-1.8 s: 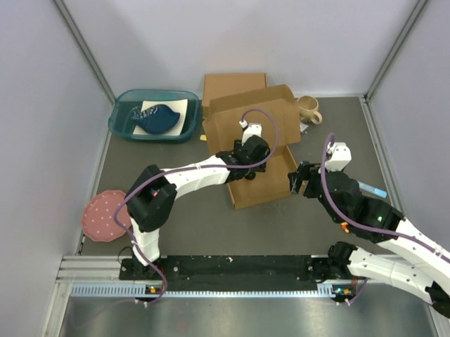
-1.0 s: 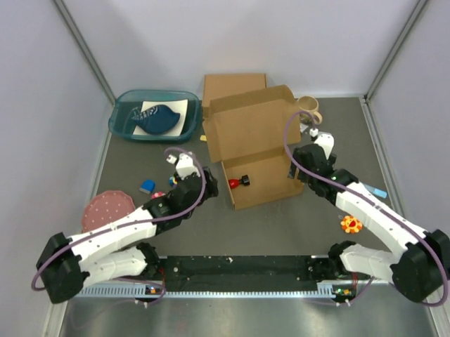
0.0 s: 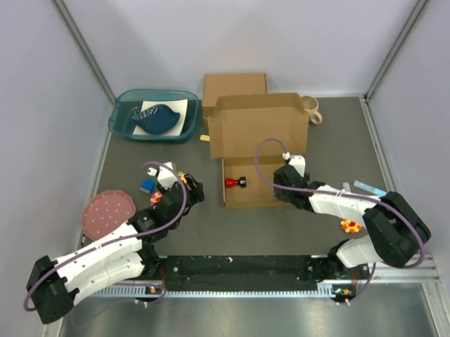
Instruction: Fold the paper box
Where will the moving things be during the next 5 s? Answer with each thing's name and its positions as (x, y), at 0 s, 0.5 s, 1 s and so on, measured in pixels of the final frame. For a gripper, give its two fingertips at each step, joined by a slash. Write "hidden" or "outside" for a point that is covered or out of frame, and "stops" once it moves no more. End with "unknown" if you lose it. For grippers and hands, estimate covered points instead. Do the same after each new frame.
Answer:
brown cardboard box with hinged lid: (259, 150) (259, 150) (259, 150) (259, 150) (259, 151) (257, 152) (256, 156) (256, 160) (256, 161) (254, 163) (253, 166)
small red and black toy: (236, 182) (236, 182) (236, 182) (236, 182) (235, 183) (235, 186) (231, 189) (227, 193) (226, 194) (227, 192) (228, 190)
robot's left gripper: (183, 188)/(199, 183) (175, 150)/(193, 141) (202, 119)/(217, 120) (207, 123)/(218, 124) (213, 121)/(217, 122) (215, 125)/(215, 125) (216, 128)/(216, 128) (218, 127)/(218, 127) (217, 127)/(217, 127) (215, 130)/(215, 130) (216, 135)/(216, 135)
robot's right gripper: (278, 192)/(296, 193) (285, 172)/(308, 174) (291, 173)/(315, 174) (291, 171)/(316, 172) (291, 170)/(316, 171) (304, 133)/(330, 137) (307, 130)/(328, 133) (298, 135)/(316, 136) (298, 136)/(309, 137) (294, 137)/(298, 137) (296, 139)/(296, 139)

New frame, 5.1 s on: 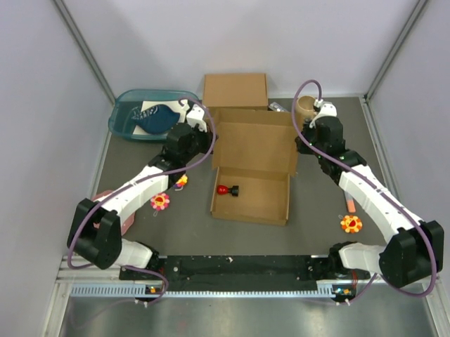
brown cardboard box with hinged lid: (253, 166) (252, 169) (251, 172) (251, 178) (253, 186) (249, 195) (248, 198) (244, 201) (237, 200) stops
robot's left gripper: (217, 136)/(217, 136) (216, 139)/(216, 139) (214, 146)/(214, 146) (213, 155)/(213, 155) (212, 175)/(212, 175) (209, 182)/(209, 182) (208, 184)/(208, 184) (207, 202)/(213, 203) (203, 214)/(210, 216) (195, 209)/(201, 210) (189, 182)/(204, 182)
robot's right gripper: (296, 140)/(296, 140) (294, 141)/(294, 141) (290, 145)/(290, 145) (289, 155)/(289, 155) (286, 176)/(287, 176) (284, 196)/(299, 199) (300, 181)/(315, 182) (264, 186)/(281, 183) (258, 199)/(274, 195) (240, 199)/(254, 193) (249, 204)/(264, 199)

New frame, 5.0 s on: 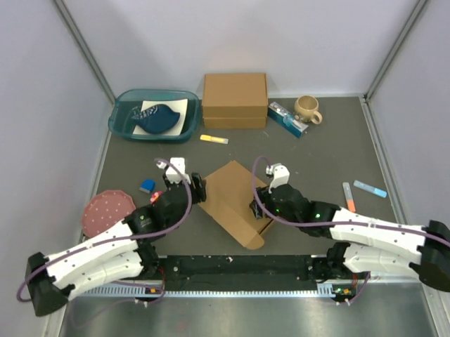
brown cardboard box with hinged lid: (236, 202) (236, 202) (242, 205) (252, 205) (258, 205) (259, 208) (258, 207) (253, 200) (250, 193) (249, 197) (248, 198)
robot's left gripper: (188, 180)/(203, 180) (203, 170)/(217, 171) (211, 181)/(223, 181) (222, 191)/(231, 192) (205, 190)/(220, 190) (217, 202)/(226, 203) (219, 200)/(226, 200) (215, 194)/(222, 193) (213, 188)/(219, 187) (201, 193)/(216, 191) (210, 199)/(219, 197)
robot's right gripper: (251, 204)/(266, 199) (267, 206)/(286, 205) (266, 213)/(285, 215) (276, 190)/(295, 194) (279, 169)/(298, 173) (282, 198)/(300, 202) (280, 200)/(293, 204) (276, 194)/(287, 197) (274, 186)/(284, 189) (273, 191)/(287, 195) (275, 200)/(285, 203)

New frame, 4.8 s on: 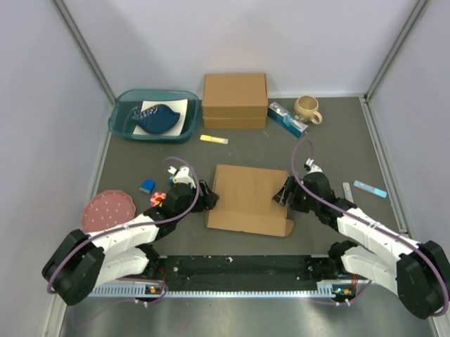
brown cardboard box with hinged lid: (250, 200) (246, 193) (243, 190) (243, 194) (243, 194) (243, 194) (243, 194) (244, 194) (245, 192) stops
robot's left gripper: (204, 199)/(218, 197) (211, 197)/(217, 196) (205, 192)/(213, 190) (194, 191)/(208, 190) (191, 200)/(192, 200) (200, 195)/(200, 195) (203, 196)/(203, 196) (204, 199)/(204, 199) (205, 195)/(205, 195) (204, 189)/(204, 189) (206, 179)/(206, 179)
robot's right gripper: (274, 198)/(288, 203) (272, 195)/(281, 197) (266, 184)/(276, 187) (273, 189)/(289, 192) (289, 201)/(289, 201) (284, 198)/(284, 198) (283, 200)/(283, 200) (282, 200)/(282, 200) (286, 199)/(286, 199) (290, 188)/(290, 188) (290, 189)/(290, 189)

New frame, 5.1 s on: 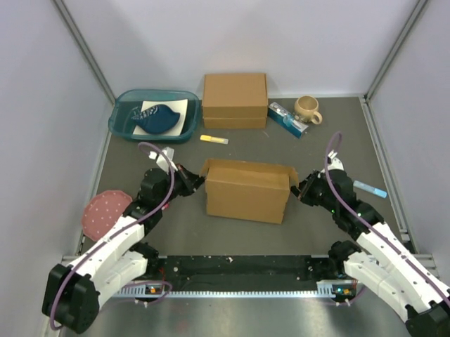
brown cardboard box with hinged lid: (248, 191) (248, 196) (247, 203) stops
robot's left gripper: (206, 178)/(206, 178) (204, 186)/(204, 186) (198, 195)/(198, 195) (172, 192)/(182, 188) (155, 181)/(168, 176) (154, 183)/(168, 179) (162, 180)/(175, 180) (182, 185)/(193, 190) (191, 186)/(199, 190) (196, 185)/(200, 188) (200, 185)/(200, 185)
robot's right gripper: (289, 188)/(289, 188) (288, 192)/(288, 192) (293, 200)/(294, 201) (309, 183)/(322, 185) (296, 194)/(309, 191) (293, 195)/(304, 191) (297, 190)/(301, 189) (296, 190)/(299, 189) (295, 190)/(297, 190) (293, 191)/(295, 190) (291, 191)/(291, 191)

